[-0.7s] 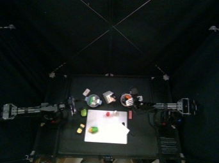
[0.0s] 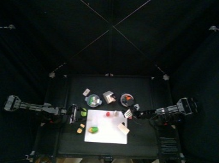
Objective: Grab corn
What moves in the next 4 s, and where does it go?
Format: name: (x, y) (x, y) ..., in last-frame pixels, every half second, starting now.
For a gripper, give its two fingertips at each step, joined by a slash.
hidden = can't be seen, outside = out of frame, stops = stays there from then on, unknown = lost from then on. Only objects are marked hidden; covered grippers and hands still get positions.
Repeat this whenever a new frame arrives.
left gripper: (86, 119)/(86, 111) (89, 126)/(89, 117) (91, 132)/(91, 124) (93, 134)/(94, 127) (94, 135)/(96, 128) (94, 135)/(96, 128) (94, 134)/(96, 128) (95, 133)/(96, 127) (95, 132)/(96, 126)
right gripper: (123, 114)/(121, 111) (123, 116)/(122, 113) (123, 117)/(122, 114) stops

